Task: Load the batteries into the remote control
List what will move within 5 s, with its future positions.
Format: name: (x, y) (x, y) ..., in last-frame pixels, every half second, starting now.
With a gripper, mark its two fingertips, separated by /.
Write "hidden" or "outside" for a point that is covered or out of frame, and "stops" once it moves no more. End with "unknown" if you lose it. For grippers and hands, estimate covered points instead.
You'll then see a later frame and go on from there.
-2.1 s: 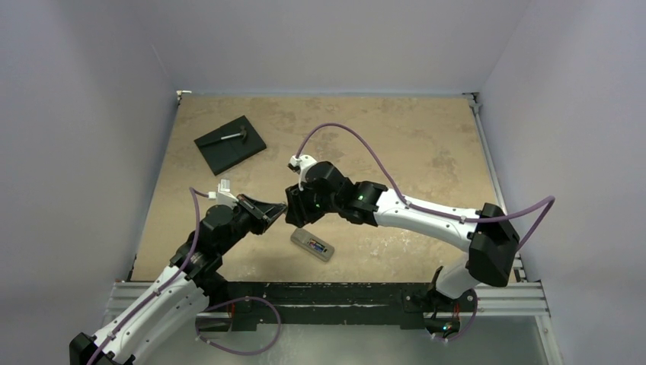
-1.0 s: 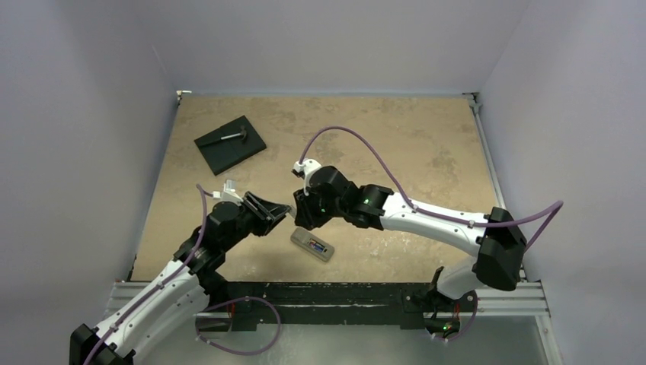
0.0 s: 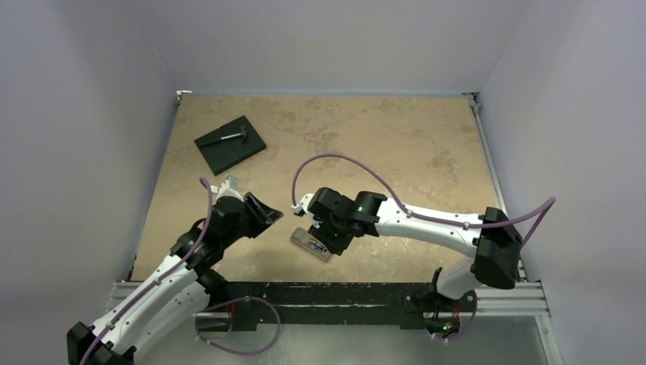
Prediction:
robot's left gripper: (274, 219)/(281, 213) (264, 217)/(272, 212) stops

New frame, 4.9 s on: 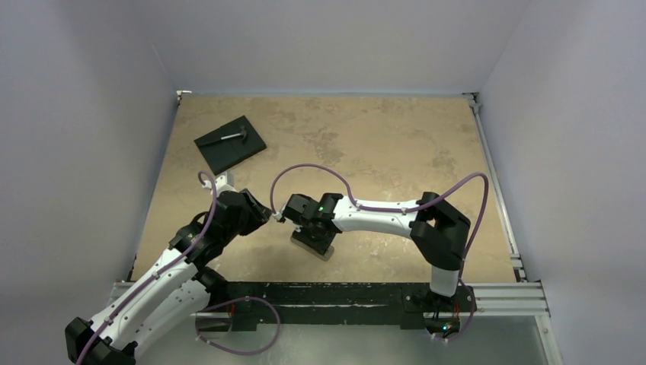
robot's left gripper: (260, 217)/(270, 211) (260, 217)/(270, 211) (261, 217)/(271, 211) (261, 217)/(271, 211) (262, 218)/(272, 212) (262, 218)/(272, 212) (262, 218)/(272, 212) (262, 218)/(272, 212) (255, 222)/(274, 212) (250, 225)/(273, 211) (249, 227)/(271, 213)
robot's right gripper: (321, 250)/(325, 244) (320, 251)/(325, 242) (317, 253)/(325, 240) (318, 241)/(318, 241) (320, 244)/(320, 244) (320, 246)/(320, 246) (320, 248)/(320, 247) (315, 252)/(326, 238) (310, 258)/(325, 235) (313, 263)/(328, 240) (317, 255)/(327, 242)

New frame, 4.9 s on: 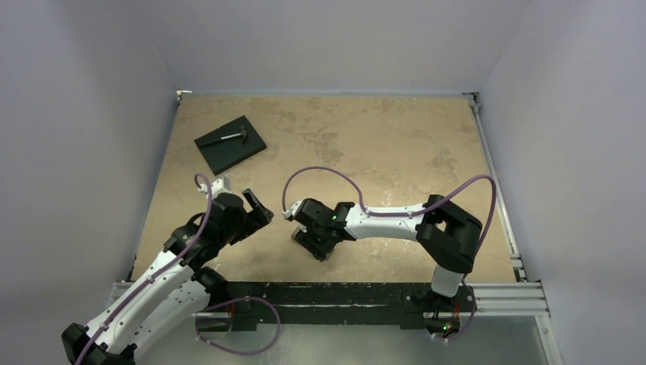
grey and white remote control: (312, 243) (312, 238) (313, 233) (315, 230) (315, 229) (315, 230) (314, 231) (311, 225) stops
robot's left gripper: (249, 227)/(271, 213) (255, 228)/(280, 213) (274, 228)/(298, 218) (295, 231)/(310, 225) (305, 229)/(310, 226) (309, 229)/(312, 227) (304, 231)/(306, 227) (301, 226)/(302, 221) stops
robot's right gripper: (317, 255)/(326, 243) (319, 254)/(329, 241) (320, 245)/(329, 233) (322, 244)/(330, 231) (324, 244)/(331, 231) (325, 246)/(332, 232) (323, 243)/(336, 216) (324, 228)/(339, 205) (318, 239)/(327, 214) (318, 236)/(323, 218) (321, 228)/(323, 219)

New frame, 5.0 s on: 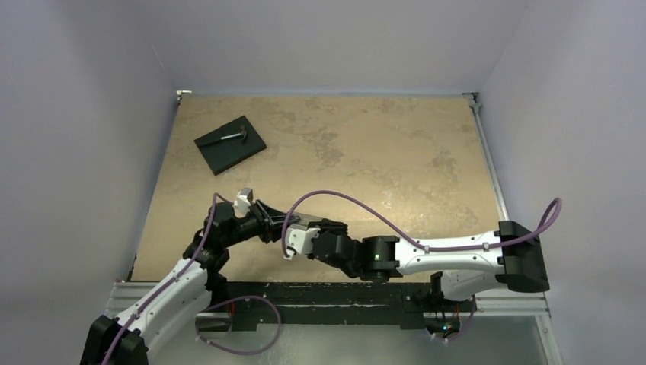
robot's left gripper: (298, 222)/(299, 217) (298, 229)/(300, 213) (295, 212)/(303, 200) (295, 216)/(308, 209) (300, 223)/(316, 216) (299, 226)/(320, 217) (305, 223)/(321, 215) (307, 223)/(322, 215) (308, 222)/(323, 212) stops
robot's right gripper: (321, 228)/(323, 219) (323, 227)/(326, 219) (326, 230)/(331, 222) (326, 226)/(332, 221) (325, 232)/(331, 230) (320, 231)/(325, 230) stops

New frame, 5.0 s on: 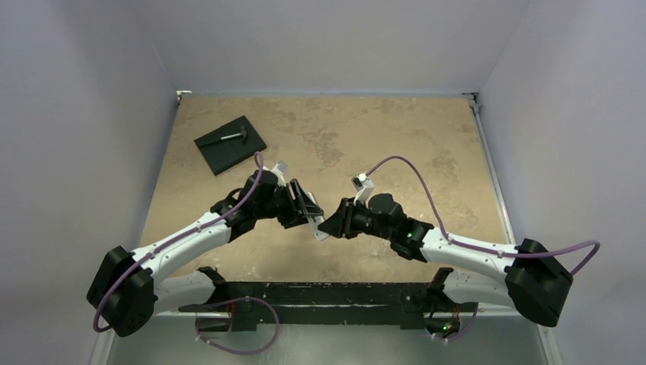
robot's left gripper: (312, 219)/(322, 212) (312, 220)/(322, 213) (308, 222)/(321, 217) (313, 211)/(327, 209) (321, 217)/(335, 217) (319, 218)/(334, 218) (319, 217)/(336, 217) (318, 214)/(340, 215) (308, 190)/(339, 190) (279, 175)/(313, 177) (255, 180)/(290, 183)
robot's right gripper: (319, 226)/(324, 225) (319, 225)/(329, 223) (331, 223)/(347, 220) (346, 220)/(366, 216) (350, 219)/(373, 215) (350, 219)/(373, 215) (349, 220)/(373, 216) (350, 219)/(375, 214) (355, 210)/(384, 204) (366, 196)/(397, 191) (375, 192)/(404, 186)

